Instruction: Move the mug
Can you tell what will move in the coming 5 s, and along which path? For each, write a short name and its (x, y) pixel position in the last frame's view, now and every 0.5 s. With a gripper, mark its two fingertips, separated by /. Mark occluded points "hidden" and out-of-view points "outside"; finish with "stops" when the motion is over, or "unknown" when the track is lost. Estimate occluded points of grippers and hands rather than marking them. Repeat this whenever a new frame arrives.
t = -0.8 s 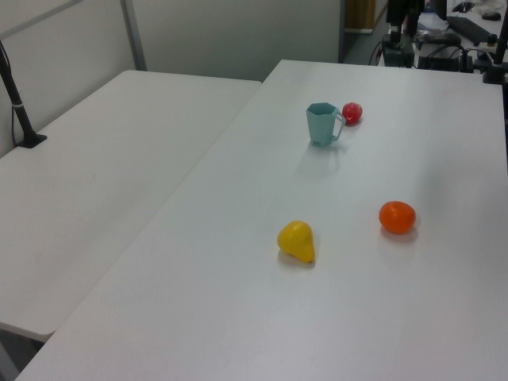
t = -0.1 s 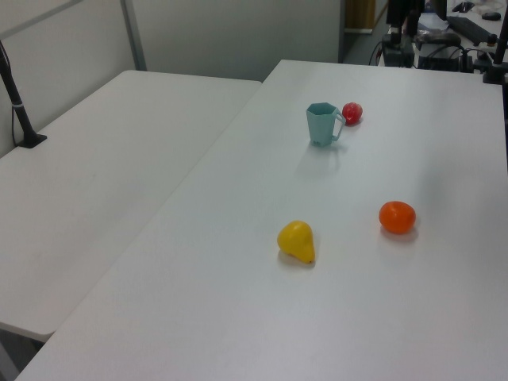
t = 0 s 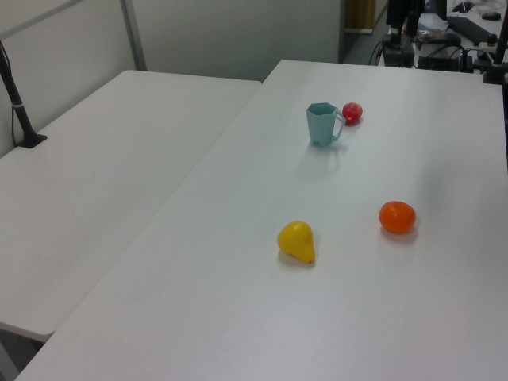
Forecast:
teal hexagonal mug: (324, 124) (324, 124) (324, 124) (324, 124) (324, 124) (324, 124) (324, 124) (324, 124) (323, 124) (322, 117) (329, 102)
gripper: (412, 35)/(397, 44) (410, 43)/(395, 51) (382, 59)/(367, 68) (380, 74)/(369, 84) (363, 102)/(354, 113) (356, 111)/(348, 122) (349, 118)/(343, 127) (348, 121)/(343, 127) (346, 126)/(343, 130) (345, 126)/(343, 130) (347, 107)/(344, 110)

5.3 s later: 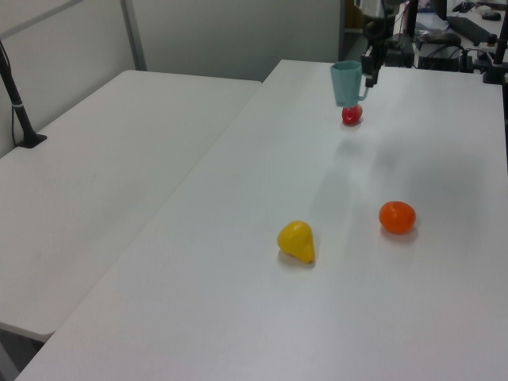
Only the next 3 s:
teal hexagonal mug: (348, 83) (373, 106) (384, 136) (386, 149) (389, 154) stops
gripper: (374, 84)/(371, 87) (405, 99)/(403, 102) (412, 139)/(410, 143) (415, 148)/(414, 151) (416, 146)/(414, 154) (424, 121)/(419, 136) (432, 52)/(418, 64)

